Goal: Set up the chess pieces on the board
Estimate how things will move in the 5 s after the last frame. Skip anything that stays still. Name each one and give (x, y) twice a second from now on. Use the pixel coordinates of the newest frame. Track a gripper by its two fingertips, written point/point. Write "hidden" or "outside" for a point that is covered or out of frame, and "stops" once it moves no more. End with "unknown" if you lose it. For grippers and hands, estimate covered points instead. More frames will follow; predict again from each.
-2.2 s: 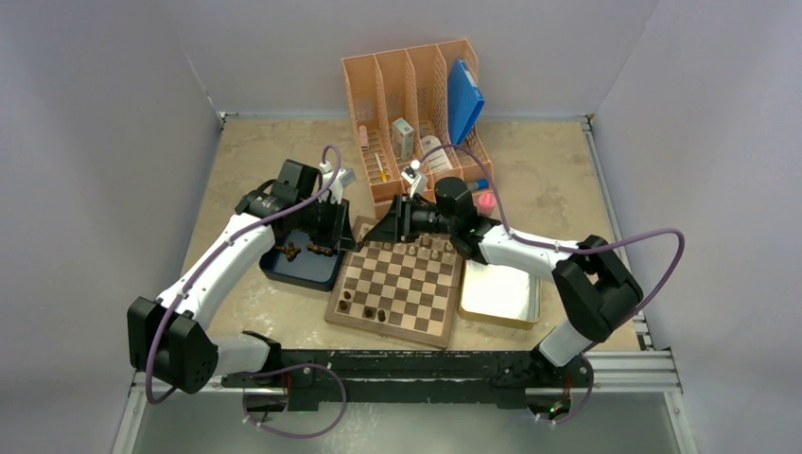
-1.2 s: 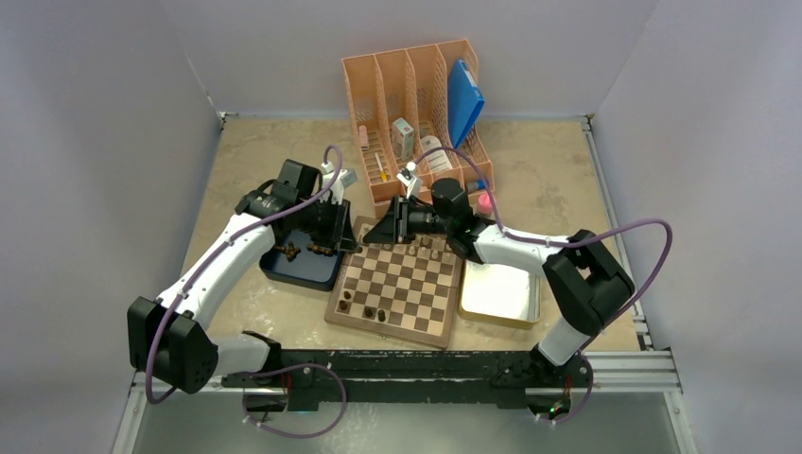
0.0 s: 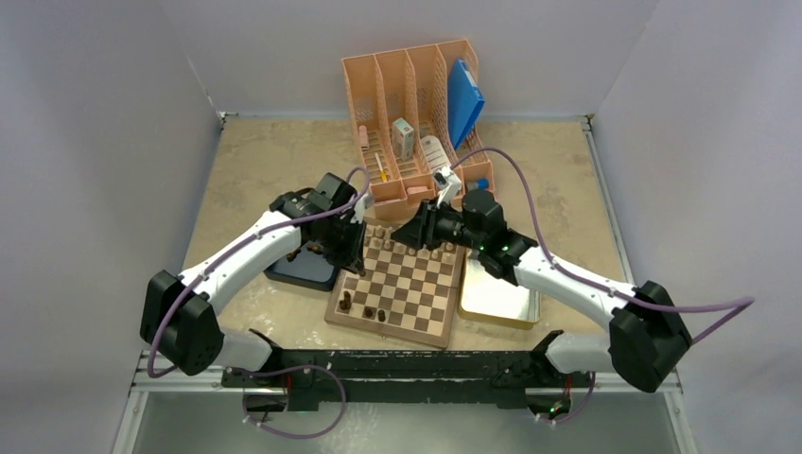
dark chess pawn: (361, 272) (366, 283) hidden hidden hidden hidden hidden hidden hidden (350, 282) (349, 289)
robot's left gripper: (360, 271)/(364, 272) (355, 281)/(359, 282) (316, 250)/(320, 249) (312, 249)/(316, 248) (319, 248)/(322, 247) (322, 249)/(326, 248) (323, 248)/(327, 248) (323, 248)/(327, 248) (328, 258)/(331, 257) (349, 281)/(353, 281) (346, 291)/(350, 291)
robot's right gripper: (391, 235)/(398, 233) (400, 235)/(408, 233) (363, 256)/(374, 252) (336, 286)/(347, 280) (339, 287)/(348, 282) (342, 290)/(350, 286) (343, 290)/(349, 287) (345, 289)/(348, 287) (359, 276)/(362, 274) (392, 257)/(396, 256) (400, 262)/(403, 261)

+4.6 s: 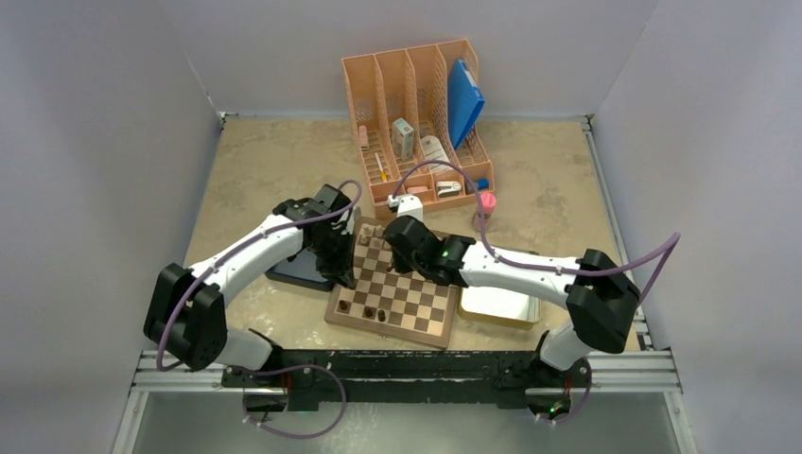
robot's left gripper: (349, 284)/(353, 284) (346, 291)/(350, 292) (344, 293)/(350, 293) (344, 292)/(352, 293) (347, 264)/(358, 265) (370, 250)/(382, 253) (366, 251)/(379, 253) (362, 256)/(376, 258) (342, 251)/(358, 253) (318, 242)/(336, 244) (295, 238)/(315, 238)
robot's right gripper: (396, 256)/(399, 255) (399, 261)/(402, 260) (401, 261)/(404, 260) (402, 261)/(405, 260) (400, 261)/(402, 260) (382, 240)/(385, 239) (373, 240)/(376, 240) (373, 241)/(376, 241) (377, 261)/(380, 261) (377, 276)/(379, 275) (362, 286)/(365, 285)

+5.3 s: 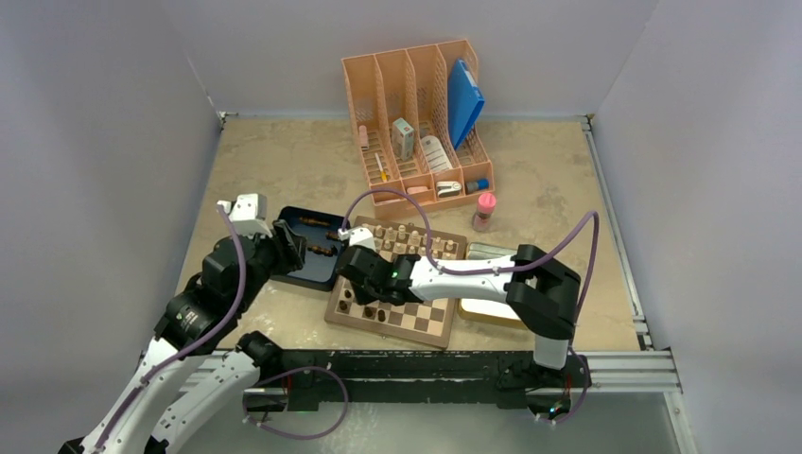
robot's right gripper: (358, 291)/(361, 290) (357, 291)/(363, 289) (355, 291)/(364, 287) (365, 264)/(374, 262) (403, 249)/(413, 253) (408, 255)/(416, 262) stops

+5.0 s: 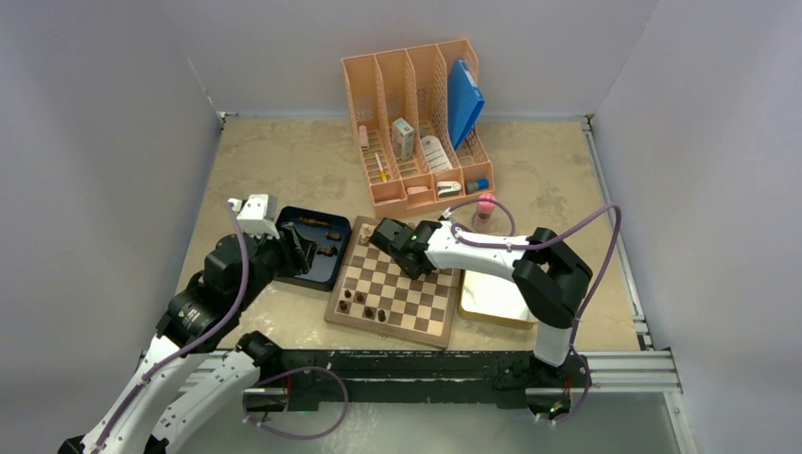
dark chess pawn: (318, 250) (318, 250) (318, 250) hidden hidden hidden (383, 255) hidden hidden hidden hidden
robot's left gripper: (298, 240)/(317, 241) (298, 240)/(317, 241) (299, 241)/(318, 242) (325, 251)/(339, 253) (368, 254)/(378, 254) (384, 252)/(390, 252) (385, 253)/(389, 252) (385, 252)/(388, 252) (381, 253)/(384, 254) (384, 281)/(388, 282) (372, 290)/(376, 291)
robot's right gripper: (404, 256)/(413, 265) (405, 258)/(410, 263) (411, 267)/(415, 270) (402, 264)/(407, 264) (385, 260)/(388, 257) (382, 263)/(385, 260) (384, 261)/(387, 258) (385, 263)/(394, 254) (411, 251)/(440, 241) (438, 234)/(466, 233) (441, 234)/(469, 234)

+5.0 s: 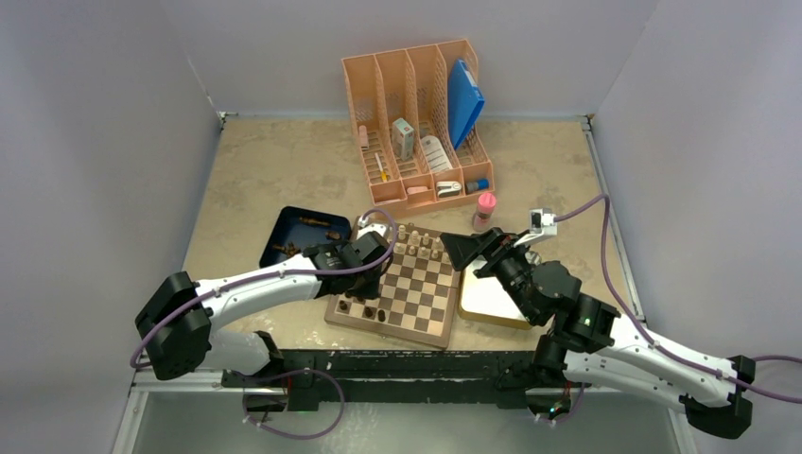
robot's left gripper: (372, 290)/(376, 291) (372, 293)/(376, 294) (373, 295)/(377, 296) (374, 295)/(377, 296) (371, 296)/(378, 298) (374, 294)/(381, 295) (382, 264)/(391, 266) (321, 228)/(344, 224) (316, 238)/(330, 229) (310, 249)/(319, 234) (316, 253)/(322, 241)
robot's right gripper: (442, 234)/(469, 234) (442, 233)/(469, 234) (442, 233)/(469, 234) (442, 233)/(469, 234) (442, 234)/(469, 235) (437, 236)/(466, 236) (431, 240)/(459, 239) (421, 244)/(450, 240) (420, 243)/(448, 239) (416, 244)/(445, 240) (413, 245)/(442, 241)

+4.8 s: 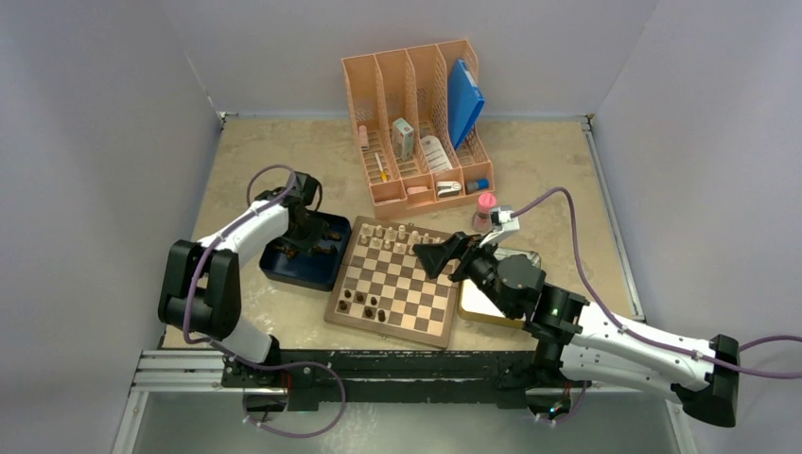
dark chess piece: (326, 251) (322, 251) (320, 251) hidden (313, 208) (349, 239) (352, 244) (352, 246) (352, 246) hidden hidden
robot's left gripper: (317, 251)/(323, 239) (313, 254)/(319, 242) (316, 251)/(319, 246) (303, 228)/(306, 224) (315, 213)/(320, 213) (350, 237)/(353, 241) (353, 241)/(355, 246) (353, 242)/(355, 247) (354, 243)/(356, 248) (349, 237)/(352, 241) (334, 224)/(338, 224)
robot's right gripper: (415, 245)/(444, 241) (410, 247)/(440, 243) (409, 247)/(439, 243) (407, 250)/(435, 245) (393, 242)/(422, 236) (372, 231)/(384, 227) (352, 242)/(363, 237) (352, 239)/(359, 236) (352, 237)/(355, 236) (372, 228)/(375, 227) (386, 274)/(388, 273)

